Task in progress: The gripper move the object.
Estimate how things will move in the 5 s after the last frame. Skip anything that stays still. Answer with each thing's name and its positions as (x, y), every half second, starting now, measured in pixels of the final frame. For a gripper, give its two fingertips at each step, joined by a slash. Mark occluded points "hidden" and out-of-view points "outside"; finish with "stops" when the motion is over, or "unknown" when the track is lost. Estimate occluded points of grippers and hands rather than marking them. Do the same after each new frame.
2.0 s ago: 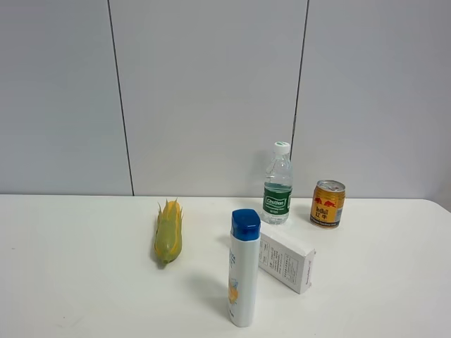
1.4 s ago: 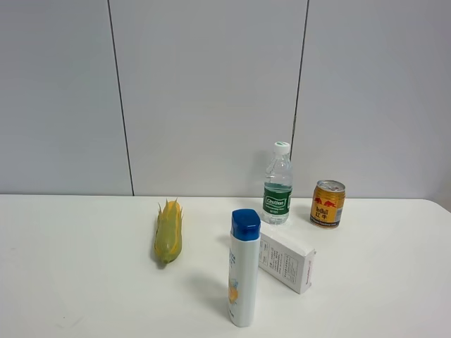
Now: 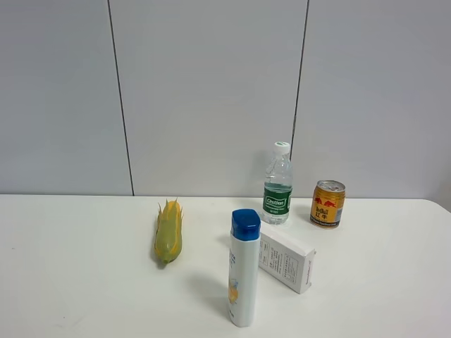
corn cob with green husk: (168, 232) (168, 232) (168, 232) (168, 232) (168, 232) (168, 232) (168, 232) (168, 232) (167, 232) (162, 232) (158, 220)
black robot gripper: outside outside (51, 80)/(125, 58) (130, 146)/(194, 135) (147, 186)/(203, 185) (145, 210)/(198, 214) (141, 224)/(194, 226) (138, 230)/(190, 231) (138, 233)/(185, 234) (142, 236)/(176, 240) (143, 226)/(171, 232)

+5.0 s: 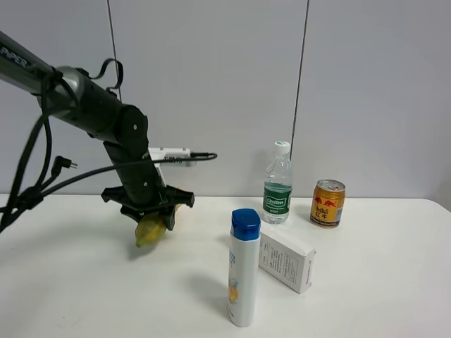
corn cob with green husk: (158, 218) (208, 142) (257, 67) (311, 93) (364, 127) (411, 164) (408, 212) (375, 240) (361, 251) (361, 259) (365, 268)
black robot gripper: (143, 224)/(171, 230) (185, 153)/(229, 153) (228, 82)/(287, 76) (280, 110)/(341, 102) (334, 146)/(394, 138) (382, 183)/(440, 175) (384, 226)/(435, 223) (356, 252)/(397, 247) (340, 258)/(385, 251) (333, 261)/(389, 251) (329, 262)/(393, 250)

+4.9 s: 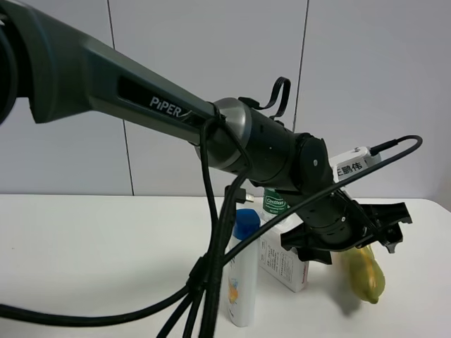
corn cob with green husk: (360, 265) (374, 274) (370, 274) (372, 275) stops
black robot gripper: (328, 263)/(392, 251) (332, 214)/(403, 200) (294, 127)/(363, 118) (184, 67)/(234, 68) (67, 58)/(112, 59) (0, 58)/(40, 58) outside outside outside outside outside

